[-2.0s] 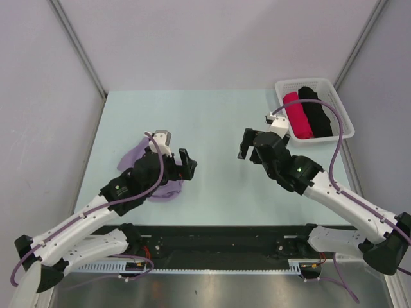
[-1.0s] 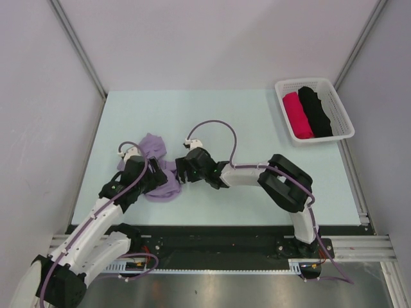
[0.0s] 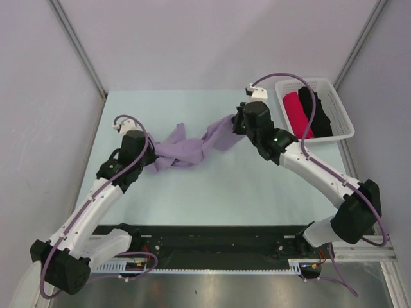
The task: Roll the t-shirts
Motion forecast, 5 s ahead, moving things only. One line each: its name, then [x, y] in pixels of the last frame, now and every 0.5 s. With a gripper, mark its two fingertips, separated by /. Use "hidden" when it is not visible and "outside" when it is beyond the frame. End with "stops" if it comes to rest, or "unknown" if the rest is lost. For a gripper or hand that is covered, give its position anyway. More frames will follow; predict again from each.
purple t-shirt: [189, 147] [183, 127] [188, 123] [212, 117] [215, 143] [217, 160] [217, 160] [218, 159] [225, 149] [212, 134] [210, 120]
robot's left gripper: [152, 151]/[152, 151] [136, 112]/[136, 112] [142, 89]/[142, 89] [139, 98]/[139, 98] [186, 117]/[190, 117] [205, 185]/[215, 188] [213, 212]/[222, 218] [214, 215]/[214, 215] [176, 151]/[176, 151] [129, 73]/[129, 73] [106, 19]/[106, 19]
robot's right gripper: [235, 119]/[235, 119] [266, 90]/[266, 90] [267, 69]/[267, 69] [289, 78]/[289, 78] [275, 87]/[275, 87] [279, 113]/[279, 113] [277, 116]/[277, 116] [275, 116]/[275, 116] [292, 106]/[292, 106] [285, 67]/[285, 67] [291, 16]/[291, 16]

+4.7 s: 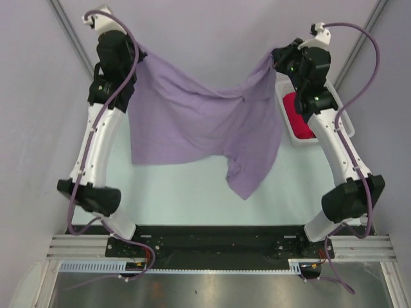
purple t-shirt: [207, 122] [212, 119] [209, 128] [202, 140] stops
robot's left gripper: [133, 41]/[133, 41] [99, 44]/[99, 44] [135, 171]/[135, 171] [132, 178]/[132, 178] [130, 180]/[130, 180] [130, 184]/[131, 184] [129, 200]/[135, 191] [136, 200]/[139, 192] [137, 196]/[138, 187] [137, 196]/[138, 186] [131, 193]/[132, 188]
robot's right gripper: [276, 49]/[276, 49] [297, 37]/[297, 37] [267, 148]/[276, 152] [256, 188]/[270, 192] [254, 200]/[262, 203] [271, 185]/[271, 185] [277, 184]/[277, 184] [273, 179]/[273, 179] [270, 179]/[270, 179] [270, 177]/[270, 177] [274, 176]/[274, 176]

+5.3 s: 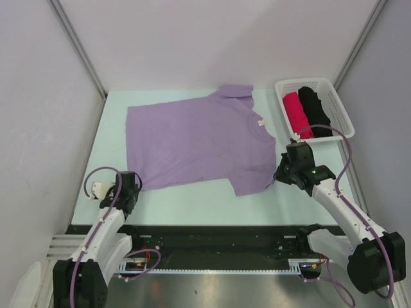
purple t-shirt: [202, 142] [198, 143] [195, 146] [194, 142] stops
robot's left gripper: [132, 191]/[132, 191] [114, 186]/[114, 186] [117, 193]/[117, 193] [120, 165]/[120, 165] [114, 165]/[114, 165] [114, 164]/[114, 164] [115, 168]/[115, 168] [113, 163]/[121, 155] [129, 165]/[138, 156] stops
robot's right gripper: [275, 176]/[275, 176] [278, 172]/[278, 172] [273, 169]/[273, 169] [244, 125]/[244, 125] [250, 113]/[250, 113] [254, 112]/[254, 112] [248, 115]/[248, 115] [244, 111]/[253, 113] [223, 145]/[231, 146] [222, 145]/[231, 147] [224, 145]/[226, 145]

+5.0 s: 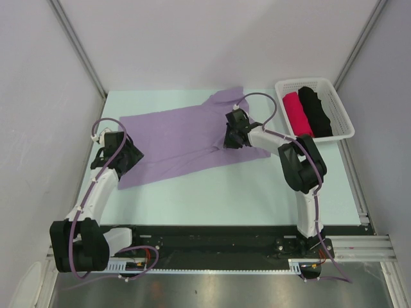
robot's left gripper: [131, 164]/[140, 155] [131, 165]/[141, 156] [131, 155]/[142, 145] [124, 135]/[134, 125] [117, 165]/[124, 157] [119, 176]/[125, 169] [118, 175]/[124, 169] [118, 175]/[122, 170] [120, 173]/[121, 172] stops
robot's right gripper: [225, 146]/[227, 146] [212, 133]/[212, 133] [197, 126]/[204, 125] [224, 102]/[233, 103] [246, 136]/[256, 139] [239, 120]/[247, 121] [237, 125]/[244, 124] [238, 125]/[245, 124] [241, 124]/[243, 124] [242, 124]/[242, 124] [243, 119]/[243, 119]

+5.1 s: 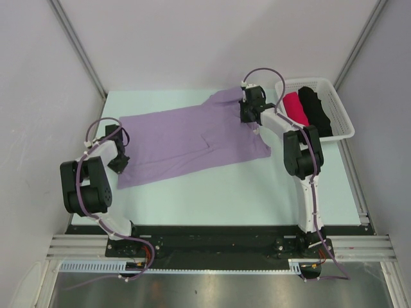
robot's left gripper: [120, 172]/[120, 172] [116, 172]/[123, 165] [119, 169]/[123, 165] [121, 168]/[121, 168] [120, 168]/[120, 168] [119, 168]/[119, 168] [118, 158]/[118, 158] [113, 161]/[122, 150] [120, 188]/[129, 176] [117, 193]/[123, 180] [116, 189]/[122, 177]
robot's right gripper: [244, 119]/[244, 119] [244, 120]/[244, 120] [243, 119]/[243, 119] [244, 119]/[244, 119] [245, 119]/[245, 119] [248, 112]/[248, 112] [251, 110]/[251, 110] [252, 118]/[263, 120] [264, 154]/[274, 158] [263, 148]/[268, 151] [264, 147]/[267, 149]

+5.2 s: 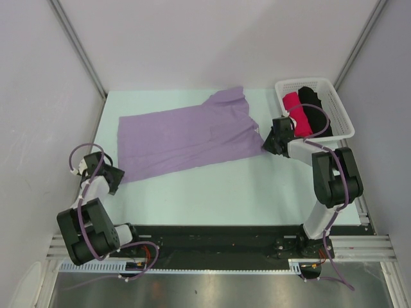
purple t-shirt: [192, 137] [192, 137] [193, 147] [198, 158] [200, 162] stops
robot's left gripper: [117, 187]/[121, 176] [118, 182]/[118, 182] [109, 191]/[109, 191] [104, 198]/[111, 184] [129, 150]/[141, 142] [136, 152]/[148, 145] [137, 152]/[149, 145] [137, 153]/[149, 145] [138, 155]/[150, 147] [132, 144]/[144, 135] [125, 136]/[134, 130]
robot's right gripper: [263, 147]/[265, 148] [266, 150]/[266, 150] [275, 155]/[275, 155] [276, 171]/[288, 176] [227, 142]/[236, 142] [220, 148]/[226, 148] [221, 150]/[223, 150] [218, 153]/[218, 153] [216, 150]/[216, 150] [220, 134]/[227, 133] [234, 95]/[241, 96]

